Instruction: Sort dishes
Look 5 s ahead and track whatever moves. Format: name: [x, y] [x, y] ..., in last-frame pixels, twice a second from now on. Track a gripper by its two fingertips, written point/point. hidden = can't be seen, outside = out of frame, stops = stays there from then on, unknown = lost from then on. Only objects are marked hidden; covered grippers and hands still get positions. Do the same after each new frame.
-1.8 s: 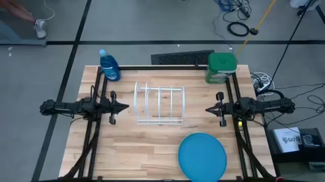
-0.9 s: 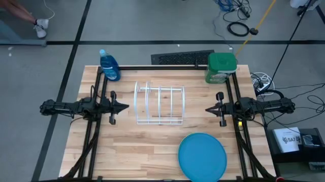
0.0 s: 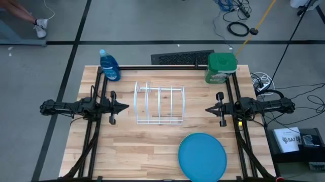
blue plate: [203, 158] [203, 158] [203, 158] [203, 158] [203, 158] [203, 158] [203, 158] [201, 156] [199, 152] [197, 148] [198, 149]
green plate: [201, 157] [201, 157] [201, 157] [201, 157] [201, 157] [201, 157] [201, 157] [200, 155] [198, 151] [196, 147] [195, 146]
robot's left gripper: [129, 106]/[129, 106] [106, 88]/[106, 88] [116, 88]/[116, 88] [166, 123]/[166, 123] [180, 148]/[177, 153] [183, 155]/[178, 160] [181, 158]/[176, 163] [182, 158]/[177, 162] [181, 160]/[178, 162] [179, 162]/[179, 162] [179, 167]/[179, 167]

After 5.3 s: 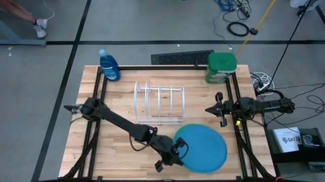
blue plate: [200, 149] [198, 140] [190, 130] [184, 122] [180, 118] [176, 116] [172, 114] [169, 112] [166, 110] [172, 113] [177, 116]
robot's left gripper: [182, 164]/[182, 164] [176, 157]/[176, 157] [170, 149]/[170, 149] [168, 143]/[168, 143] [169, 137]/[169, 137] [163, 138]/[163, 138] [158, 139]/[158, 139] [156, 135]/[156, 135] [156, 134]/[156, 134] [161, 138]/[161, 138] [163, 147]/[163, 147]
robot's right gripper: [205, 110]/[205, 110] [206, 109]/[206, 109] [206, 109]/[206, 109] [206, 110]/[206, 110] [206, 110]/[206, 110] [205, 110]/[205, 110] [208, 107]/[208, 107] [217, 101]/[216, 101] [216, 103]/[216, 103] [221, 104]/[219, 96] [212, 106]/[211, 98]

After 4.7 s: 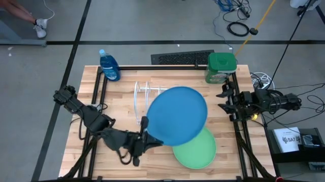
blue plate: [177, 116] [177, 116] [156, 107] [148, 102] [146, 99] [147, 89] [149, 88] [150, 87] [150, 87] [150, 90] [151, 90]
robot's left gripper: [163, 143]/[163, 143] [163, 147]/[163, 147] [149, 142]/[149, 142] [144, 131]/[144, 131] [143, 129]/[143, 129] [143, 124]/[143, 124] [137, 104]/[137, 104] [149, 113]/[149, 113] stops
robot's right gripper: [217, 104]/[216, 96] [211, 107]/[210, 99] [211, 107]/[209, 99] [210, 107]/[209, 99] [210, 108]/[208, 100] [210, 108]/[208, 100] [210, 107]/[208, 100] [202, 108]/[202, 99] [179, 111]/[179, 104] [167, 107]/[167, 102] [165, 104]/[165, 104]

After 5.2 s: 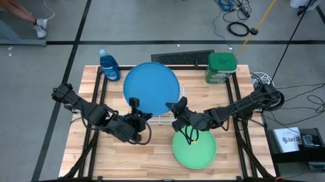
blue plate: [151, 89] [158, 81] [158, 81] [158, 79] [157, 80] [156, 84] [155, 85] [150, 89] [142, 96] [140, 98] [141, 95]
robot's left gripper: [152, 113]/[152, 114] [135, 92]/[139, 98] [137, 111]/[140, 118] [143, 116]/[146, 122] [128, 104]/[131, 109] [115, 85]/[116, 89] [110, 79]/[112, 84] [112, 75]/[114, 80] [114, 77]/[117, 81] [121, 84]/[124, 87] [125, 86]/[125, 86]
robot's right gripper: [166, 103]/[166, 103] [170, 99]/[170, 99] [170, 100]/[170, 100] [169, 98]/[169, 97] [169, 99]/[169, 98] [169, 102]/[169, 101] [168, 102]/[168, 102] [166, 105]/[166, 105] [158, 111]/[158, 111] stops

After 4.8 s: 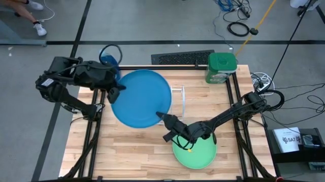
blue plate: [141, 99] [141, 90] [140, 79] [141, 72] [144, 75] [147, 82] [153, 94] [156, 99] [150, 87] [133, 71] [133, 72]
robot's left gripper: [125, 86]/[126, 88] [124, 81]/[124, 81] [120, 72]/[120, 72] [120, 67]/[120, 67] [124, 69]/[124, 69] [128, 84]/[128, 84] [129, 98]/[129, 99] [137, 108]/[137, 108] [128, 90]/[128, 90] [111, 75]/[111, 75] [109, 73]/[109, 73]
robot's right gripper: [157, 112]/[157, 112] [157, 112]/[157, 111] [159, 111]/[160, 108] [162, 98]/[163, 95] [180, 75]/[184, 70] [191, 85]/[196, 79] [190, 89]/[194, 83] [187, 92]/[191, 86] [187, 91]/[191, 84] stops

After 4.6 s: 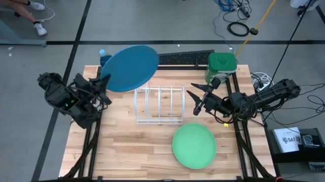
blue plate: [129, 68] [134, 73] [138, 77] [143, 82] [143, 83] [143, 84] [142, 86] [143, 86] [145, 78] [152, 80] [157, 84]
robot's left gripper: [110, 74]/[110, 74] [112, 75]/[112, 75] [123, 84]/[123, 84] [124, 87]/[124, 87] [124, 90]/[124, 90] [124, 90]/[124, 90] [121, 89]/[124, 92] [121, 96]/[124, 100] [118, 92]/[125, 102] [112, 89]/[120, 100] [112, 89]/[120, 100]
robot's right gripper: [187, 90]/[191, 84] [188, 88]/[192, 83] [187, 90]/[191, 84] [177, 78]/[179, 74] [170, 74]/[171, 66] [160, 72]/[161, 69] [161, 68]/[161, 68] [163, 64]/[163, 63] [165, 58]/[165, 58] [164, 72]/[164, 72] [170, 73]/[170, 73]

